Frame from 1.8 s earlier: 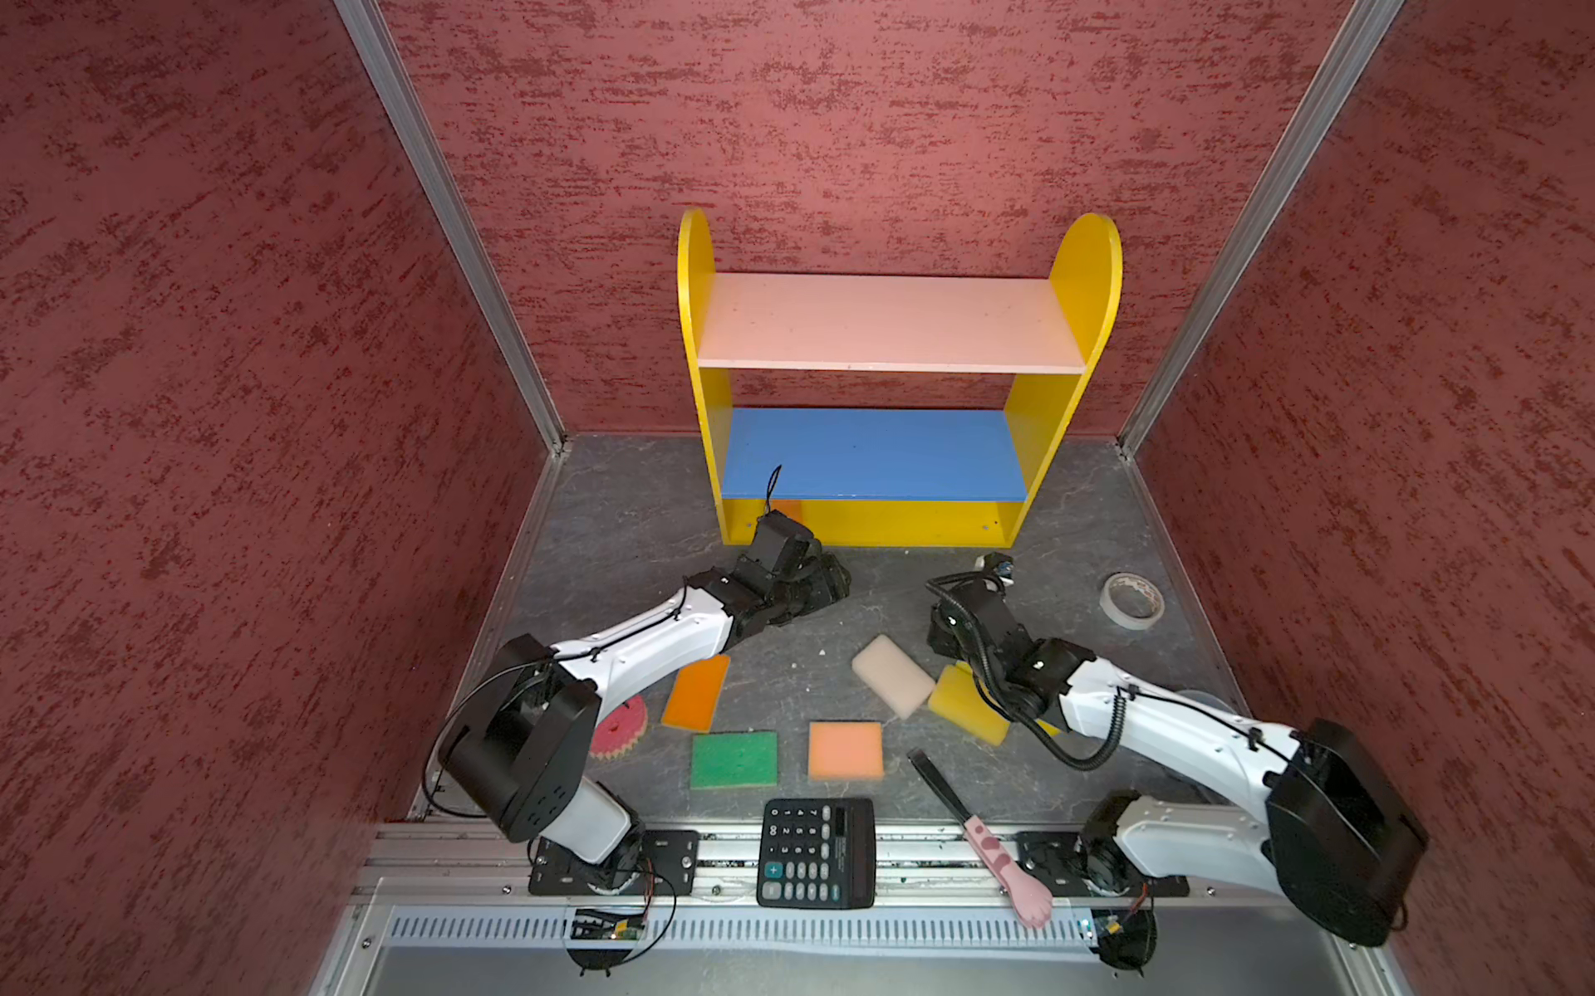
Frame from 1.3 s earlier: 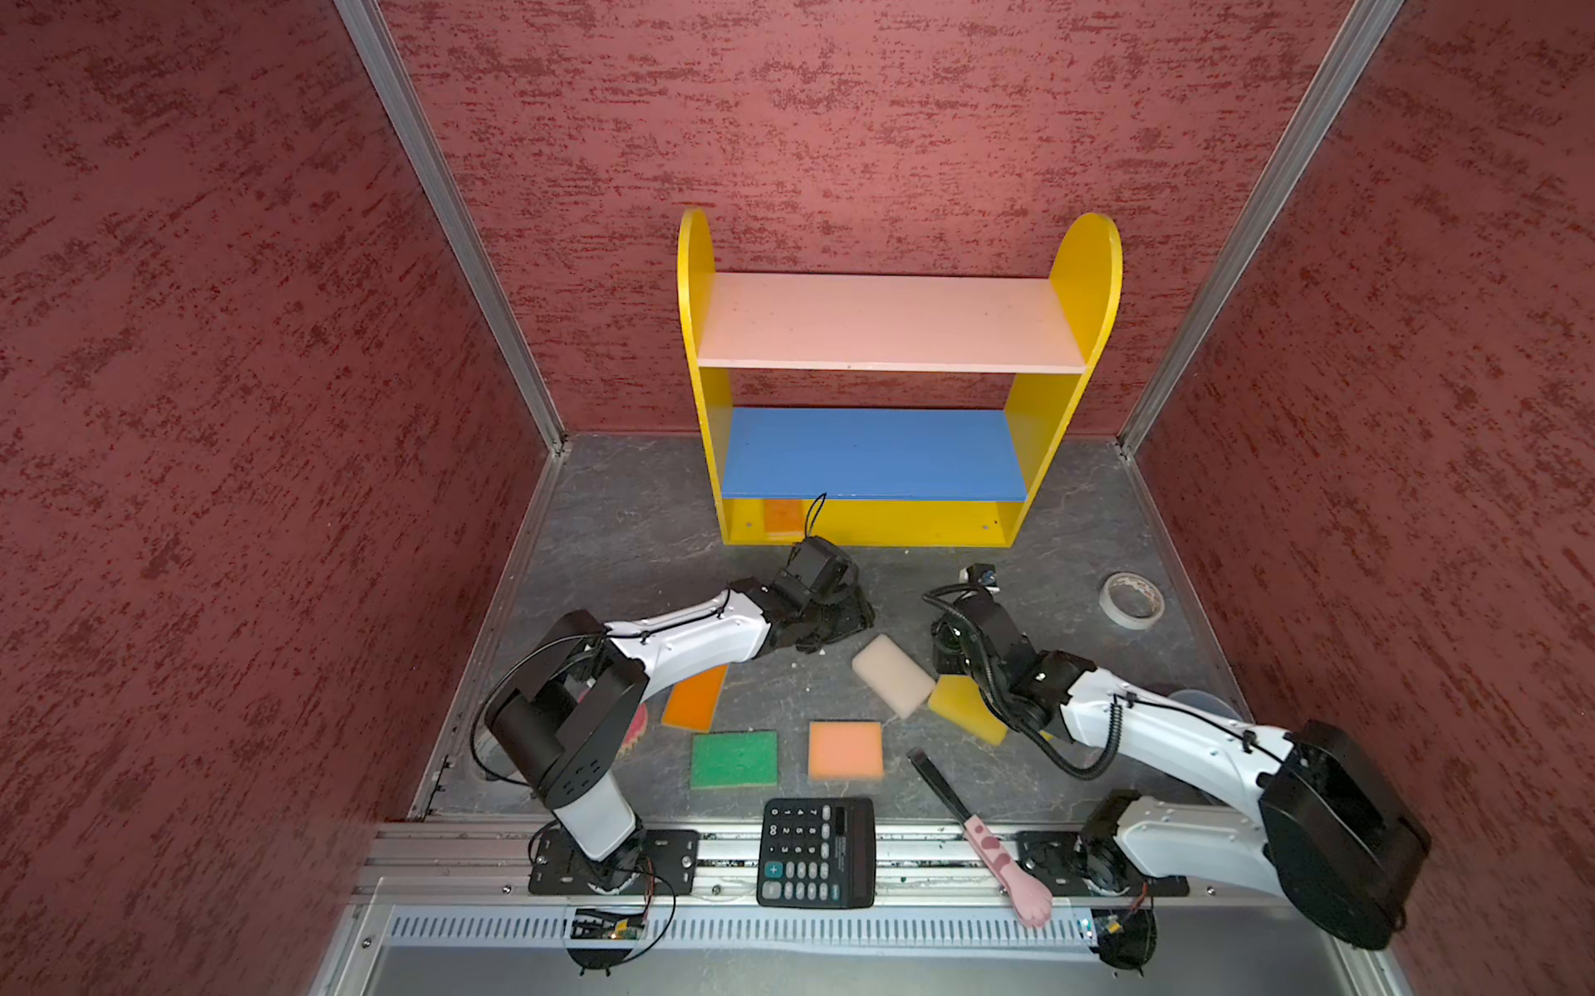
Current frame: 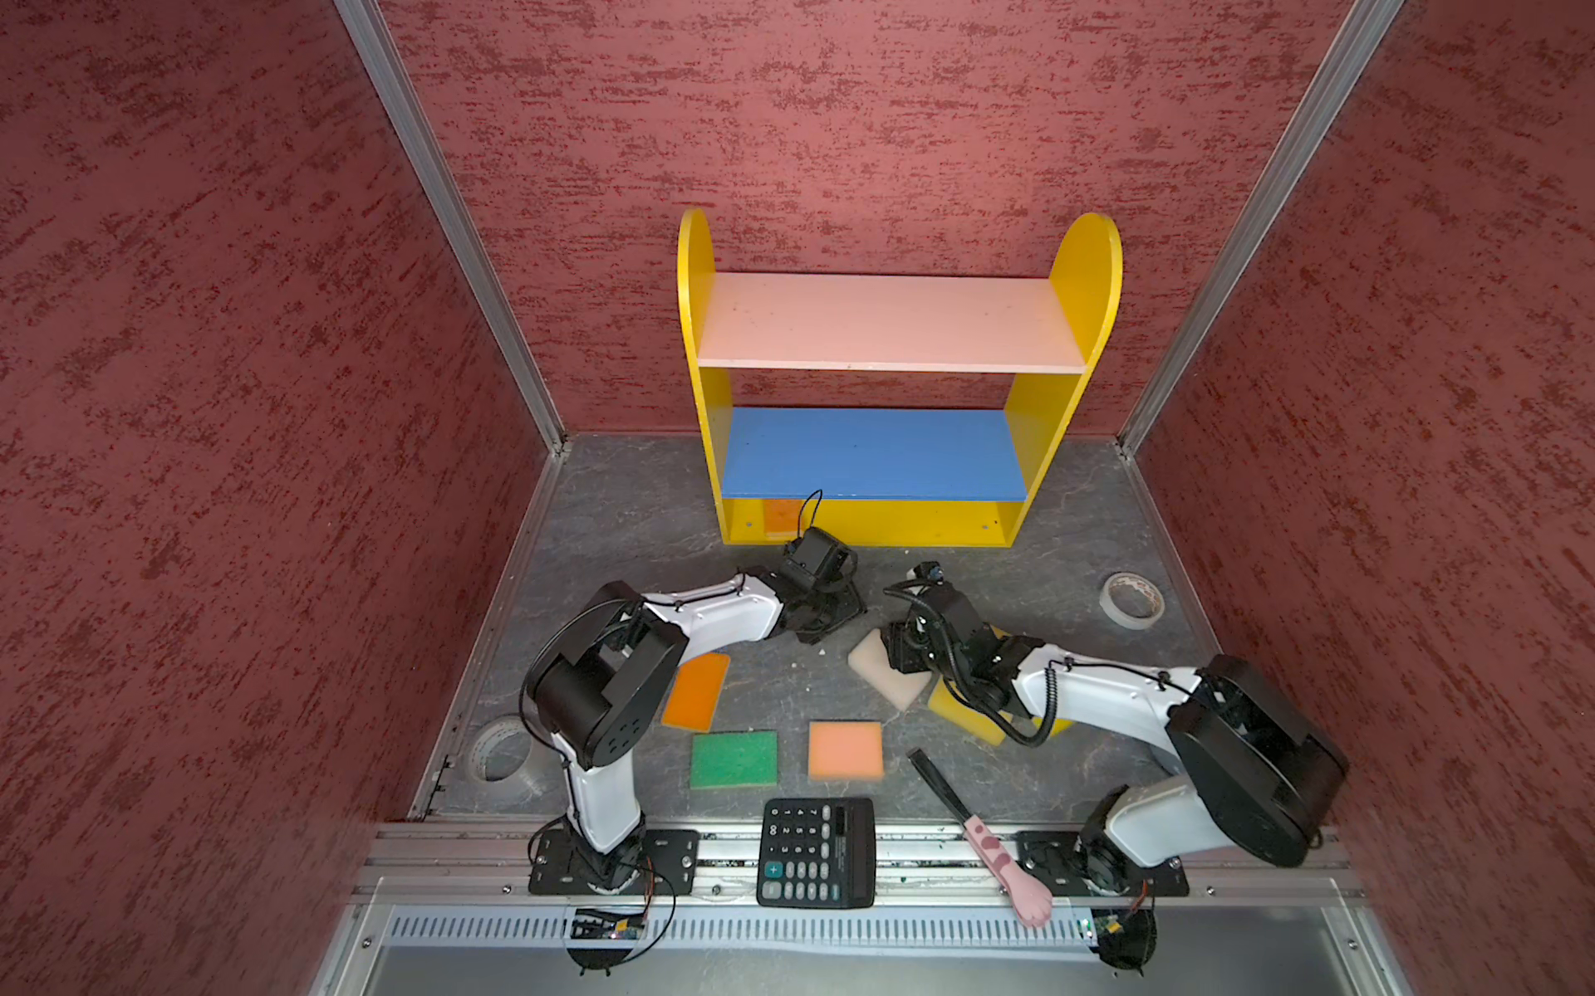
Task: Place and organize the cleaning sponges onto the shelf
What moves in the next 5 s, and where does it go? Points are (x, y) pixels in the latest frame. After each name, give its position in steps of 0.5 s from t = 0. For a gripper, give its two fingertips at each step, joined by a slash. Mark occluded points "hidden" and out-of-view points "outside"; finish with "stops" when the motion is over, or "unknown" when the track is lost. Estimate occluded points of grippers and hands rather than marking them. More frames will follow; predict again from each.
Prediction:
orange sponge: (695, 692) (695, 692) (696, 692) (709, 681) (770, 641) (784, 631) (800, 595) (845, 541) stops
robot's left gripper: (834, 622)/(863, 605) (752, 611)/(786, 589) (667, 674)/(701, 646) (682, 697)/(708, 673) (755, 644)/(764, 637) (765, 638)/(773, 632) (722, 586)/(745, 567) (702, 603)/(728, 580) (704, 609)/(729, 587) (709, 616)/(735, 593) (712, 619)/(741, 594)
robot's right gripper: (880, 637)/(912, 633) (789, 650)/(823, 633) (731, 681)/(758, 664) (723, 679)/(743, 666) (773, 648)/(794, 643) (797, 640)/(803, 639) (825, 599)/(825, 599) (863, 550)/(863, 550) (855, 534)/(869, 535) (862, 560)/(879, 563) (856, 545)/(881, 553)

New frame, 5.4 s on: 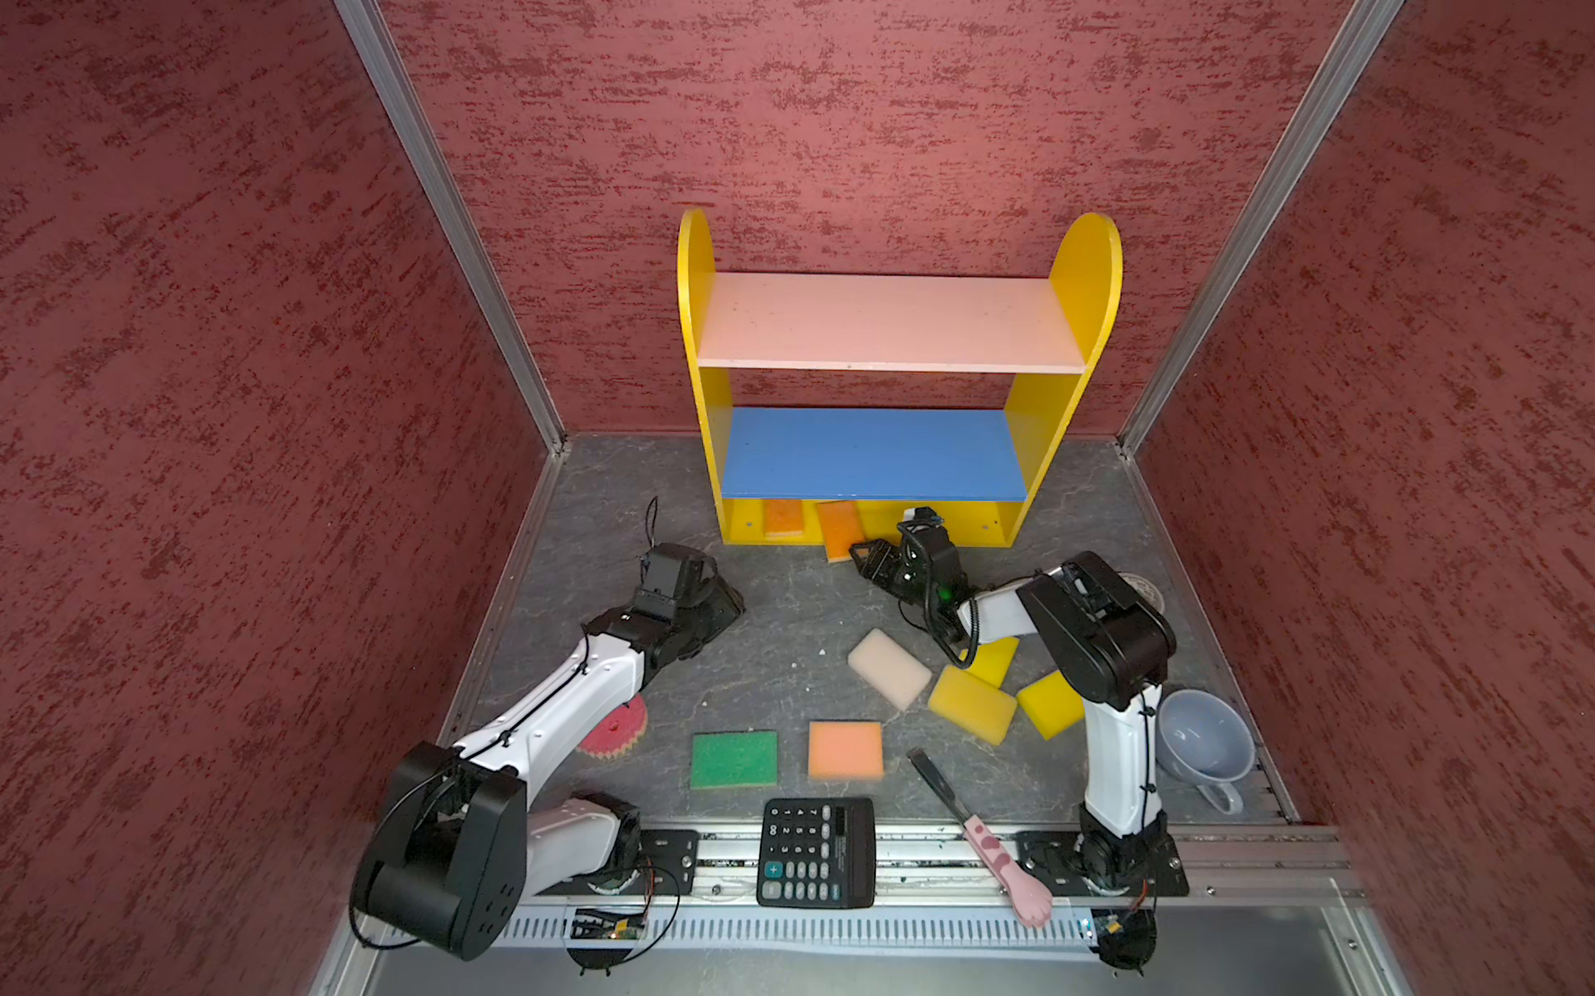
robot's right gripper: (854, 547)/(872, 558) (861, 545)/(867, 552) (867, 544)/(867, 544) (884, 546)/(884, 546) (868, 519)/(869, 519) (868, 534)/(868, 536) (864, 532)/(868, 545) (866, 534)/(869, 549) (865, 541)/(865, 541) (866, 535)/(866, 535) (871, 548)/(871, 548)

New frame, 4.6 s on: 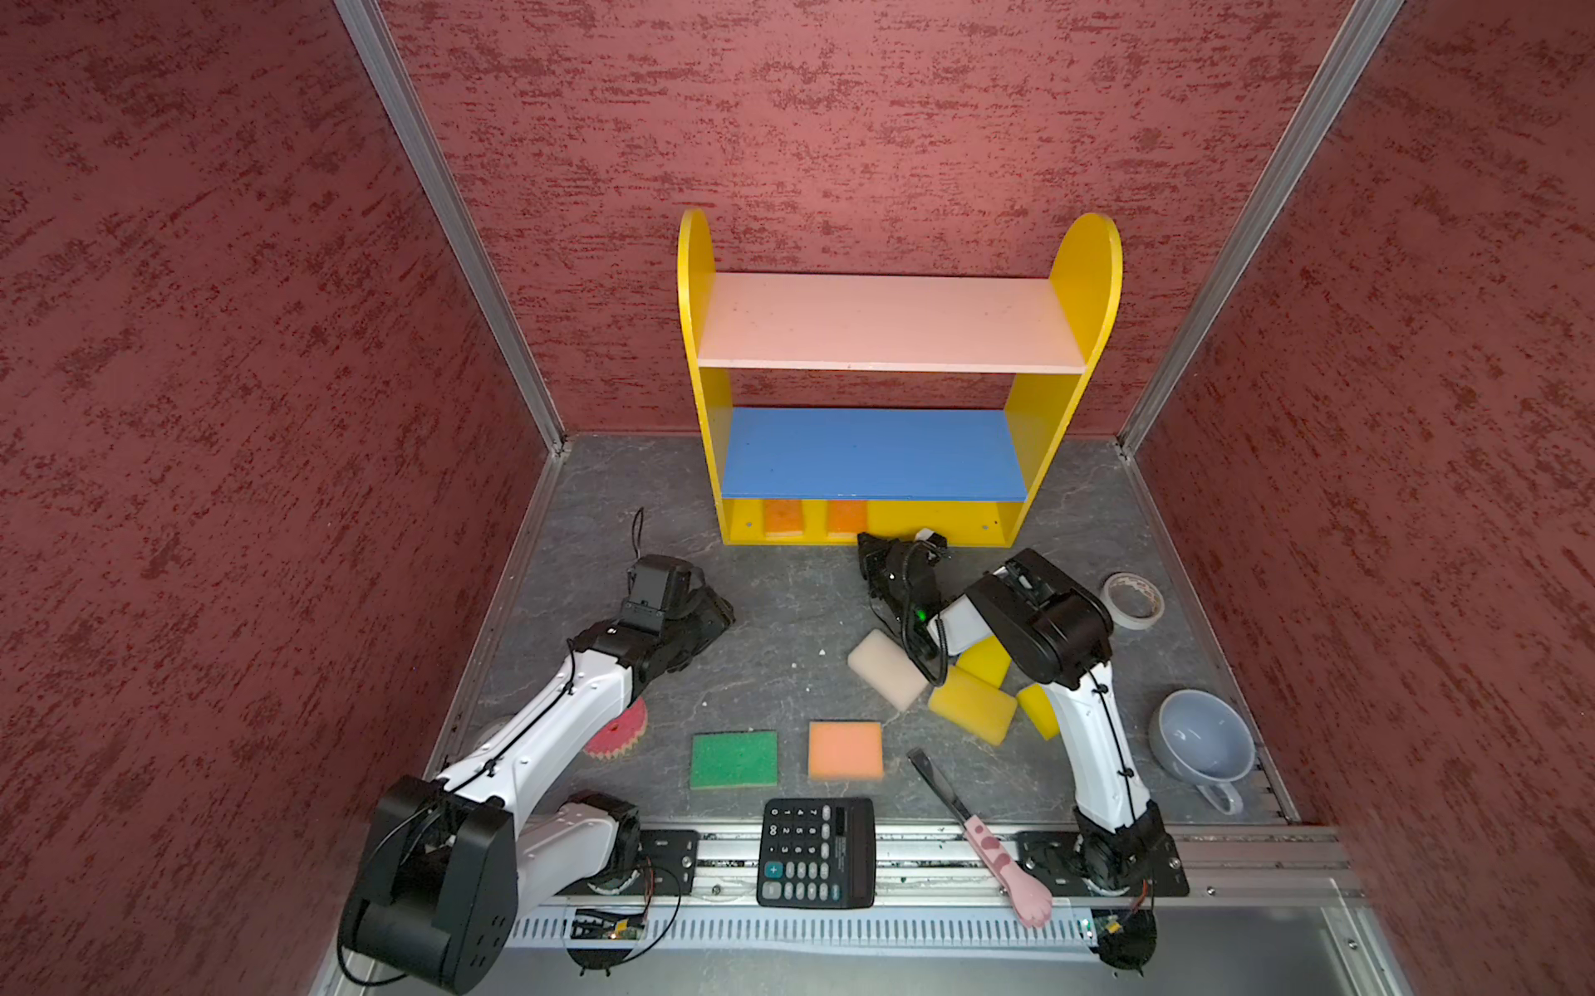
robot's left gripper: (700, 634)/(730, 608) (692, 626)/(721, 602) (703, 621)/(704, 620) (701, 629)/(702, 629) (695, 627)/(695, 626) (693, 627)/(695, 625) (681, 623)/(696, 606) (721, 644)/(750, 621) (762, 666)/(788, 650) (754, 691)/(780, 678) (685, 783)/(723, 757)
robot's right gripper: (865, 535)/(865, 535) (872, 545)/(872, 545) (836, 558)/(836, 558) (792, 538)/(792, 538) (775, 533)/(775, 533) (778, 539)/(778, 539) (779, 545)/(781, 545) (856, 587)/(866, 585) (865, 658)/(883, 652) (853, 720)/(868, 710) (772, 721)/(789, 703)

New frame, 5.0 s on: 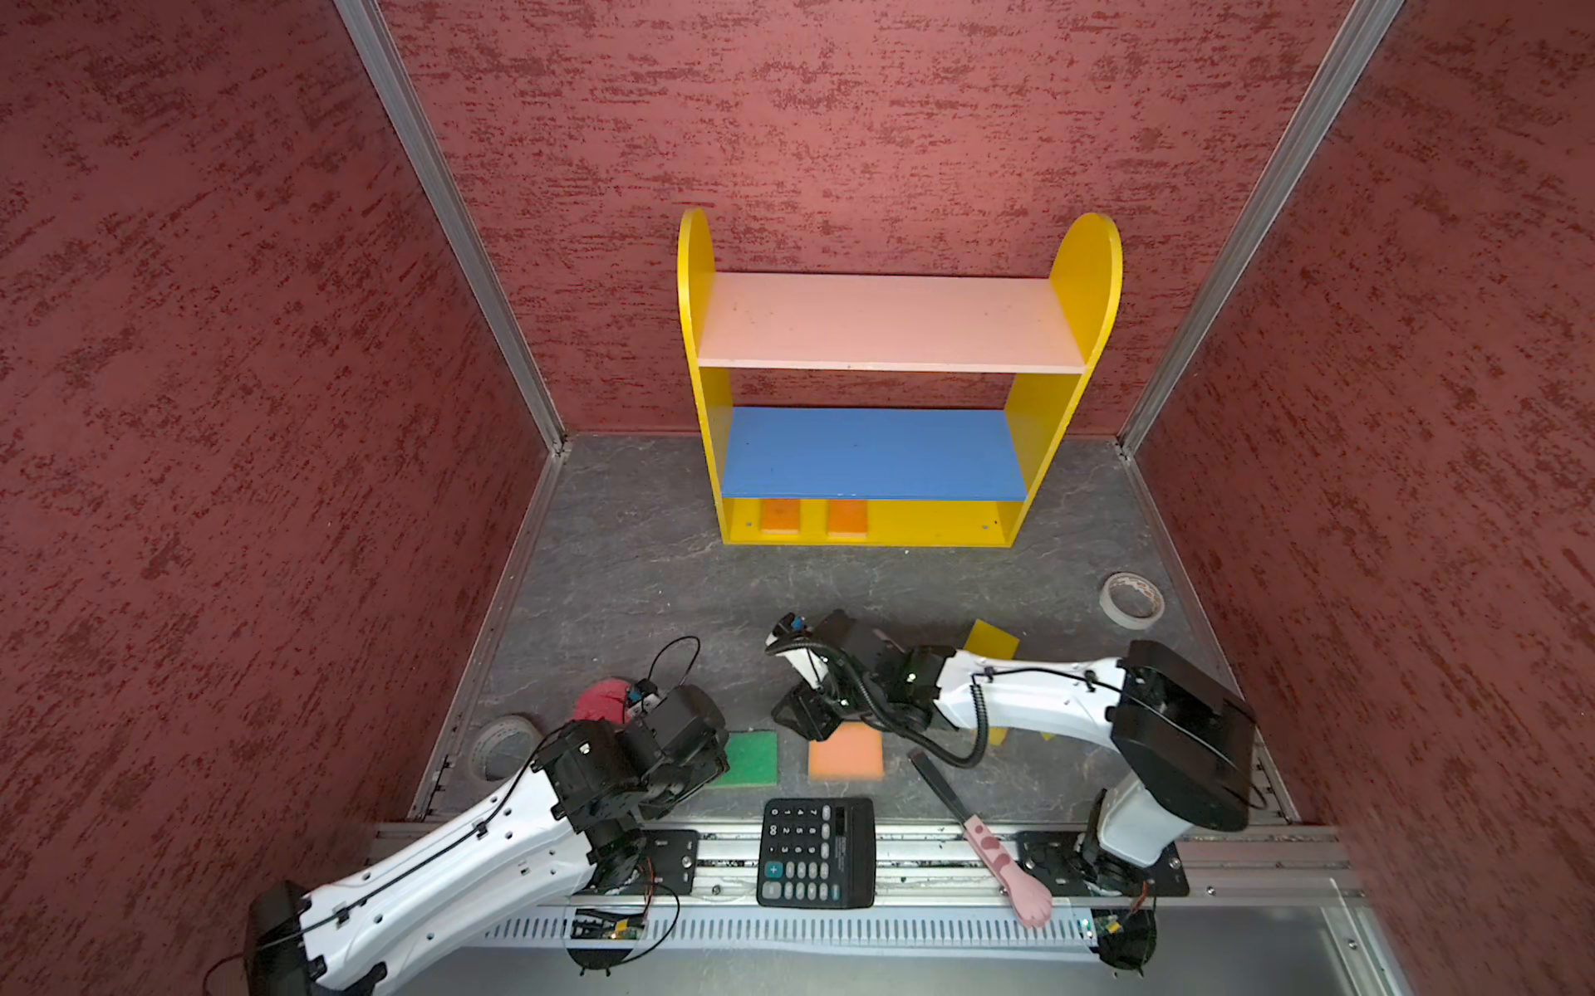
green sponge: (735, 759) (747, 740) (770, 682) (782, 679) (790, 677) (790, 677) (788, 675) (786, 674) (784, 670) (780, 656) (790, 625)
robot's left gripper: (685, 783)/(723, 757) (712, 773)/(737, 751) (721, 686)/(739, 664) (744, 606)/(759, 588) (726, 637)/(747, 615) (749, 667)/(771, 645) (767, 609)/(788, 588) (730, 661)/(756, 638) (733, 710)/(759, 686) (738, 696)/(768, 667) (754, 655)/(796, 621)
robot's right gripper: (772, 721)/(789, 703) (741, 746)/(758, 719) (769, 692)/(789, 675) (800, 627)/(823, 618) (799, 646)/(821, 637) (786, 660)/(806, 652) (796, 661)/(815, 652) (793, 659)/(813, 647) (781, 655)/(791, 649) (778, 641)/(778, 641) (794, 605)/(794, 605)

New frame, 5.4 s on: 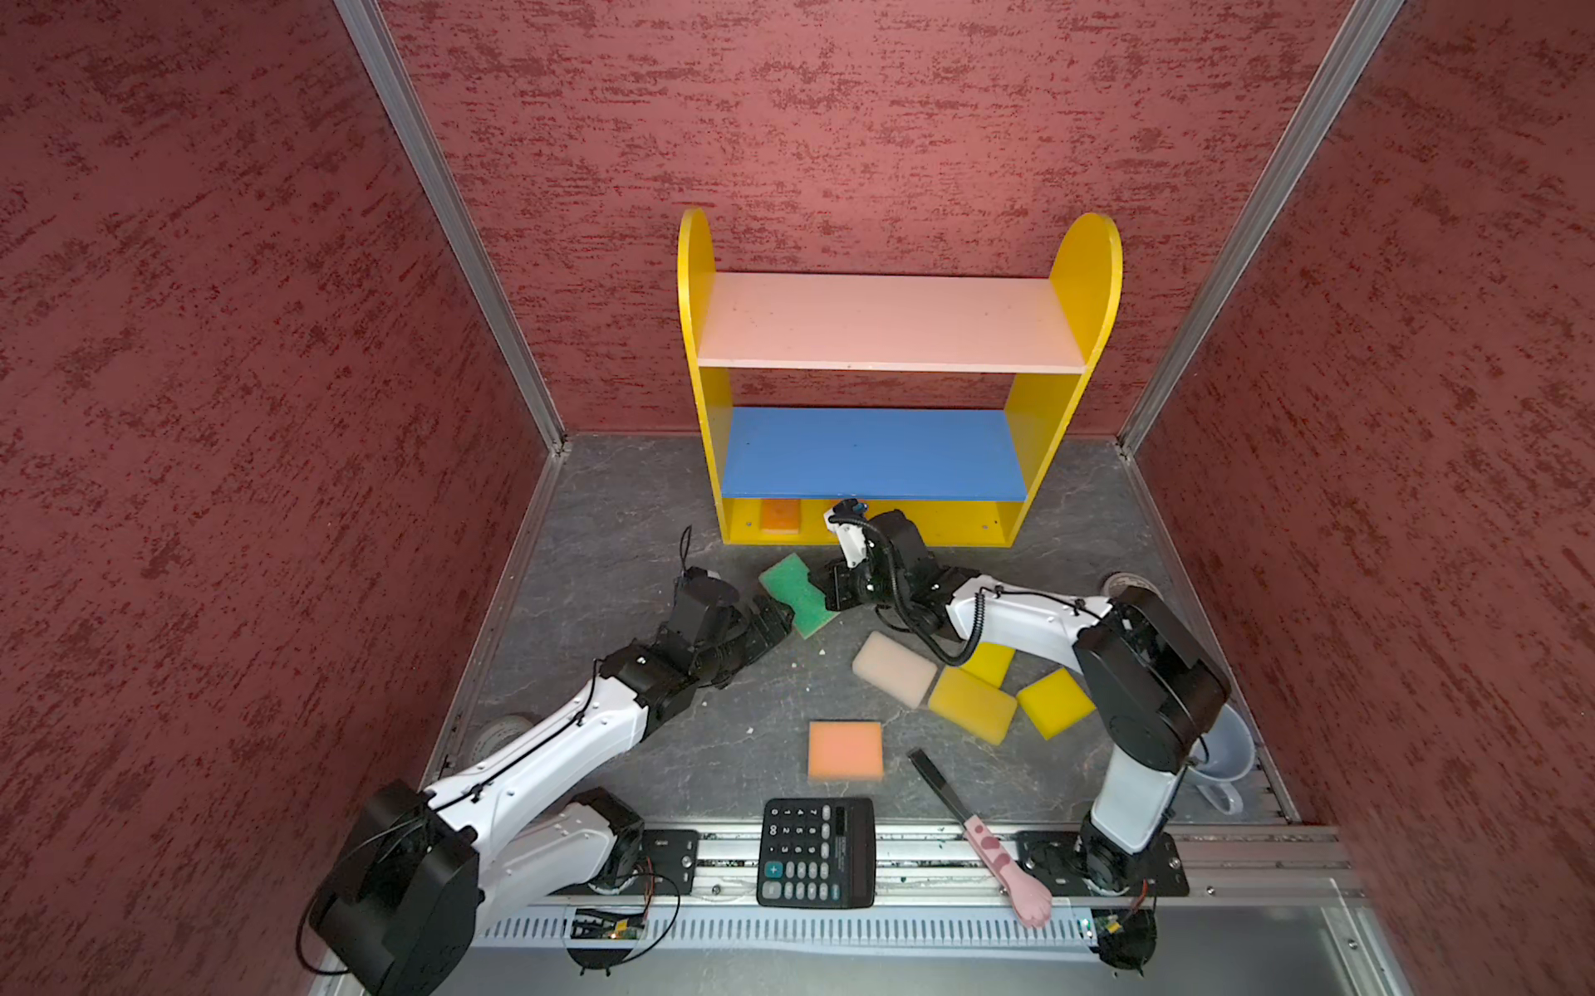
green sponge: (797, 595) (841, 582) (884, 568) (919, 556) (917, 545) (917, 545) (917, 545) (921, 535) (930, 519) stops
robot's left gripper: (749, 648)/(792, 613) (758, 644)/(801, 610) (781, 636)/(824, 605) (746, 645)/(788, 609) (740, 658)/(781, 619) (739, 665)/(780, 627) stops
robot's right gripper: (810, 577)/(810, 577) (823, 571)/(823, 571) (889, 560)/(889, 560) (934, 553)/(934, 553) (933, 532)/(944, 536) (948, 548)/(956, 552) (921, 595)/(921, 595) (918, 568)/(918, 568) (924, 551)/(924, 551) (947, 547)/(947, 547) (941, 539)/(941, 539)

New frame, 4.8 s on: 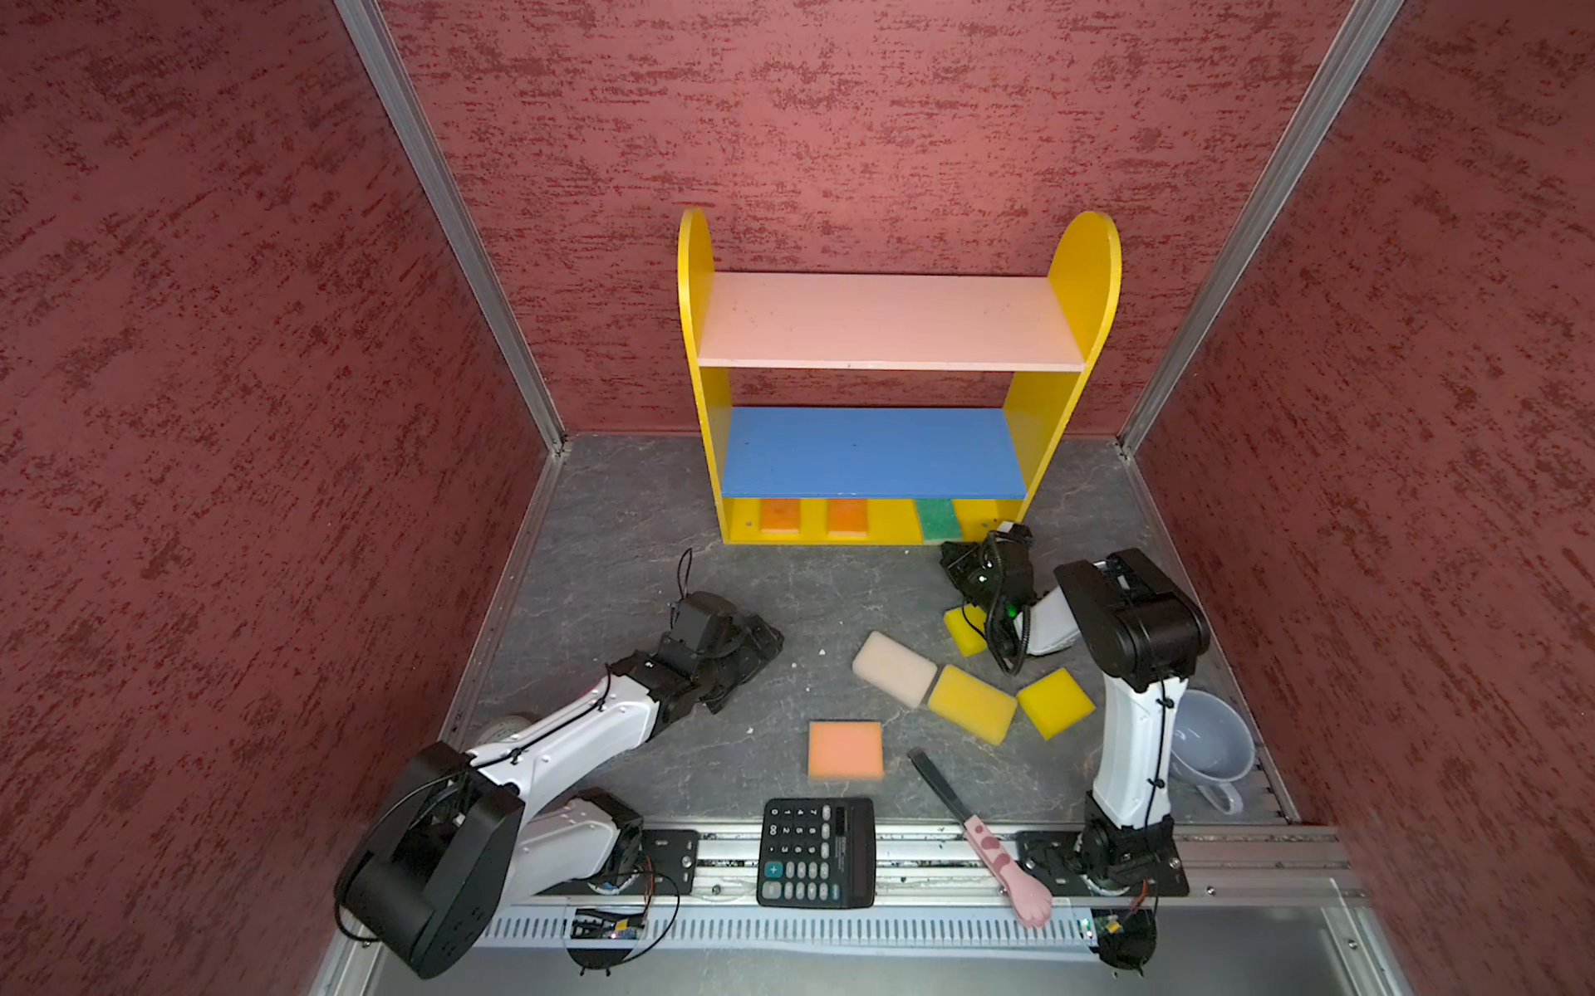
beige sponge: (895, 670) (895, 670) (895, 670) (895, 670) (893, 670) (890, 670) (860, 628) (808, 510) (794, 465) (791, 455) (784, 455)
robot's left gripper: (740, 678)/(781, 638) (740, 677)/(782, 638) (741, 677)/(782, 638) (751, 652)/(794, 616) (770, 643)/(801, 619) (771, 641)/(808, 613) (773, 640)/(809, 611) (735, 624)/(772, 591) (697, 651)/(734, 613) stops
robot's right gripper: (945, 546)/(945, 546) (938, 534)/(938, 534) (938, 534)/(938, 534) (953, 558)/(953, 558) (898, 595)/(919, 595) (878, 651)/(900, 645) (859, 615)/(859, 615) (809, 475)/(810, 475) (809, 452)/(809, 452) (807, 434)/(807, 434) (797, 433)/(808, 439)

